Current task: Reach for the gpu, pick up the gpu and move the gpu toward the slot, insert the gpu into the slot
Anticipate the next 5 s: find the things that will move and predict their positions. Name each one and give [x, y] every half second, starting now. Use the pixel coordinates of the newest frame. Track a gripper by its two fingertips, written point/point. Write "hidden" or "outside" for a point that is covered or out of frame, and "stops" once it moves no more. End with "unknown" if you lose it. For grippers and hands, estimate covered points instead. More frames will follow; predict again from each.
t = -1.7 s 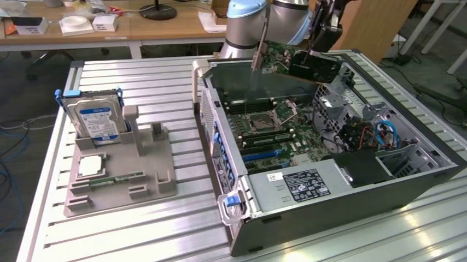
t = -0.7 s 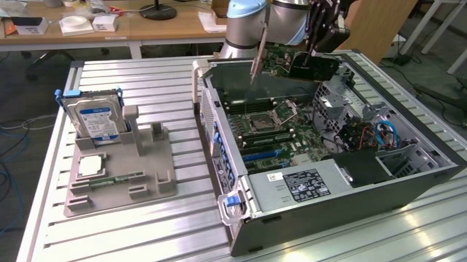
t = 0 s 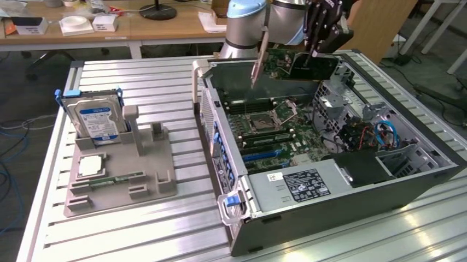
green and black graphics card: [295, 63] [295, 65] [295, 66] [295, 66] [294, 69] [295, 71] [296, 74] [296, 77] [295, 81] [293, 84] [291, 87]
gripper: [305, 63]/[308, 67] [305, 63]/[308, 68] [304, 63]/[308, 68] [304, 64]/[308, 68] [304, 66]/[307, 71] [306, 67]/[309, 72] [306, 70]/[310, 75] [305, 74]/[309, 79] [305, 77]/[308, 82] [303, 81]/[307, 86] [302, 83]/[305, 88]

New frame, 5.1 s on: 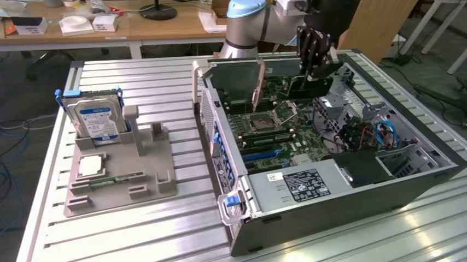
green and black graphics card: [291, 87] [291, 91] [290, 95] [290, 98] [288, 102] [287, 106] [284, 109] [279, 114] [275, 120] [273, 124] [272, 128]
gripper: [302, 83]/[305, 88] [301, 87]/[304, 92] [301, 91]/[304, 96] [301, 94]/[304, 99] [300, 98]/[303, 103] [298, 101]/[302, 106] [296, 104]/[299, 110] [289, 109]/[292, 114] [286, 114]/[289, 119] [286, 119]/[290, 125] [281, 123]/[284, 128]

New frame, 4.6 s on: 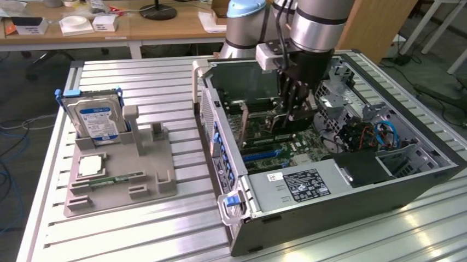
green and black graphics card: [273, 125] [271, 128] [270, 131] [268, 134] [266, 137] [264, 140] [263, 142] [262, 143] stops
gripper: [285, 120]/[289, 125] [281, 123]/[284, 129] [280, 126]/[283, 132] [278, 129]/[281, 135] [275, 133]/[277, 138] [273, 135]/[276, 141] [269, 138]/[272, 144] [269, 139]/[272, 144] stops

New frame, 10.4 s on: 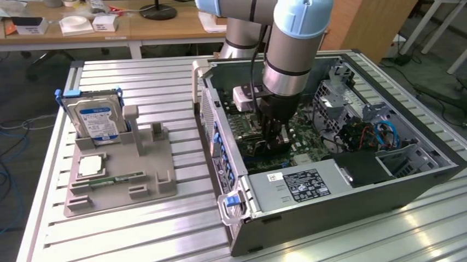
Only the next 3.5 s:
gripper: [264, 147]/[267, 152] [264, 147]/[267, 152] [264, 144]/[269, 153] [266, 139]/[271, 149] [268, 135]/[273, 145] [269, 136]/[272, 143] [271, 139]/[271, 139] [271, 139]/[271, 139]

